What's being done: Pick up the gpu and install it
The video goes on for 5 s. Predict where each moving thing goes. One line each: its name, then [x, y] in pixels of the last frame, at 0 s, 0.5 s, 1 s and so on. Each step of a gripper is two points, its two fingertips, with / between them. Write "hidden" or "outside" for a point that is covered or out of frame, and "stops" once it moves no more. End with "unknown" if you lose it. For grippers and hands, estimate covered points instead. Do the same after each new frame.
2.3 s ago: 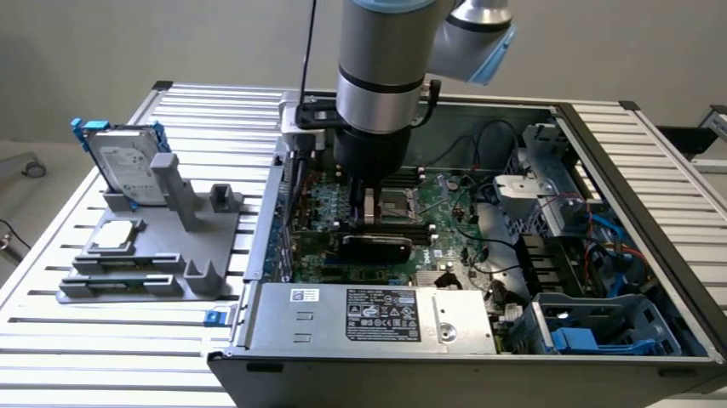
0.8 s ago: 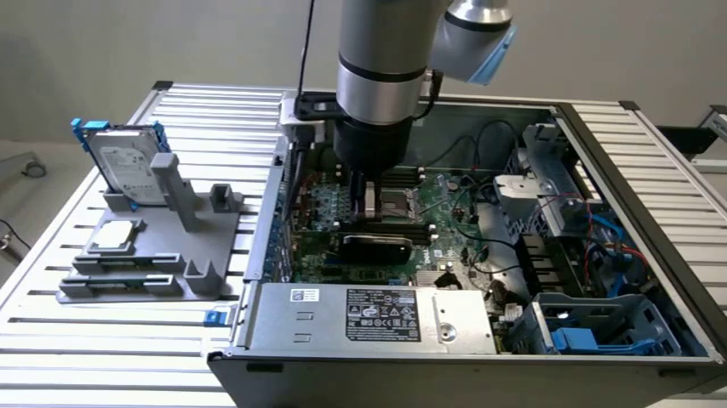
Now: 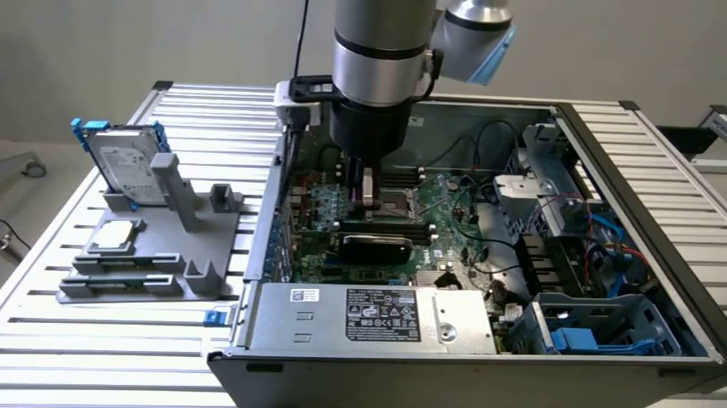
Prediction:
gripper: [355, 215]/[355, 215] [345, 215]/[345, 215] [333, 215]/[334, 215] [323, 216]/[323, 217] [317, 217]/[317, 217] [311, 217]/[311, 218] [306, 218]/[306, 219] [302, 220]/[302, 221] stops

